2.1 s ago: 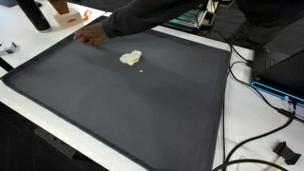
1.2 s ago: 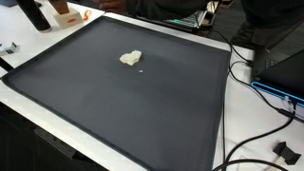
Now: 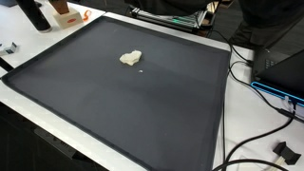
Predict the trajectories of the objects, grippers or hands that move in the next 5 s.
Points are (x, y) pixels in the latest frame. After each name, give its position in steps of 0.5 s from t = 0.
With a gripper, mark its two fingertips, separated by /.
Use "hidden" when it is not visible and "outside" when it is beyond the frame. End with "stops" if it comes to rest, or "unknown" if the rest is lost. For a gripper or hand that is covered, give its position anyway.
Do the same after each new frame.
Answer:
thin wooden stick: hidden (106, 0) (106, 0) (106, 0) (111, 3) (124, 13) (140, 27) (145, 37) (146, 46) (145, 51) (142, 53)
gripper: outside outside outside outside outside (125, 9)/(127, 9) (138, 22)/(140, 22) (141, 31)/(143, 30) (143, 41)/(145, 40) (141, 48)/(143, 47) (138, 50)/(140, 48)

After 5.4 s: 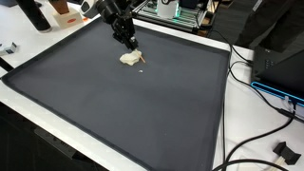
thin wooden stick: (140, 55) (134, 57) (126, 59) (120, 56) (113, 52) (108, 45) (111, 42) (112, 38) (113, 37) (114, 38) (118, 42)
gripper: (136, 50)/(137, 49) (131, 51)/(132, 50) (124, 53)/(125, 52) (119, 52)/(121, 52) (114, 45)/(116, 46) (110, 38)/(111, 39) (113, 37)/(115, 39) (114, 33)/(115, 35) (114, 31)/(116, 33) (115, 33)/(117, 35) (119, 38)/(122, 40)

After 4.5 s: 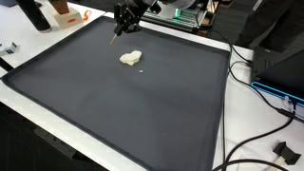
thin wooden stick: (114, 38) (118, 42) (119, 44) (123, 41) (128, 39) (134, 36) (145, 35) (144, 33) (141, 35) (137, 41) (134, 45)
gripper: (116, 33)/(118, 35) (119, 38)/(122, 40) (121, 39)/(123, 41) (123, 40)/(126, 42) (127, 38)/(129, 39) (133, 29)/(136, 30) (145, 27)/(148, 28) (144, 26)/(147, 26) (139, 28)/(142, 29) (135, 35)/(138, 35) (132, 39)/(135, 40)

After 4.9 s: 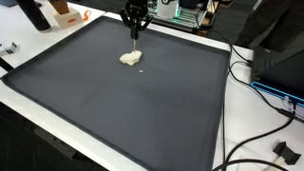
thin wooden stick: (134, 45) (132, 46) (132, 48) (133, 50) (132, 52) (132, 53) (132, 52) (132, 46) (129, 40) (120, 36) (112, 31)
gripper: (133, 39)/(136, 39) (129, 40)/(132, 41) (131, 42)/(133, 42) (131, 44)/(134, 45) (131, 46)/(133, 46) (130, 47)/(132, 48) (130, 47)/(132, 48) (131, 42)/(133, 42) (130, 30)/(133, 31) (130, 24)/(133, 25) (115, 23)/(118, 24)

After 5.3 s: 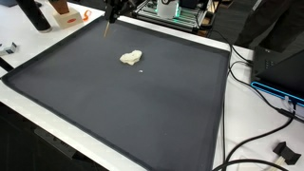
thin wooden stick: (107, 29) (101, 32) (99, 35) (96, 36) (97, 39) (99, 40) (101, 39) (105, 41) (108, 43) (112, 46) (116, 45)
gripper: (108, 20)/(110, 22) (104, 25)/(106, 28) (102, 29)/(103, 32) (99, 32)/(100, 35) (100, 35)/(100, 37) (102, 37)/(103, 39) (105, 36)/(105, 38) (107, 37)/(108, 39) (111, 39)/(112, 42) (115, 42)/(116, 45) (117, 41)/(119, 44)

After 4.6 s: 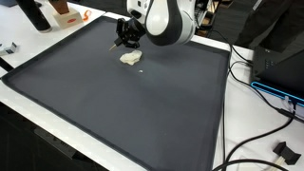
thin wooden stick: (113, 47) (116, 45) (123, 40) (130, 34) (134, 39) (140, 46) (150, 55) (153, 60) (154, 63) (151, 62) (151, 62)
gripper: (116, 43)/(117, 45) (118, 41)/(120, 43) (120, 33)/(122, 35) (129, 27)/(132, 29) (129, 27)/(131, 28) (141, 40)/(144, 40) (148, 49)/(151, 49) (151, 55)/(154, 55) (151, 58)/(154, 57) (148, 57)/(150, 57) (147, 58)/(150, 57)

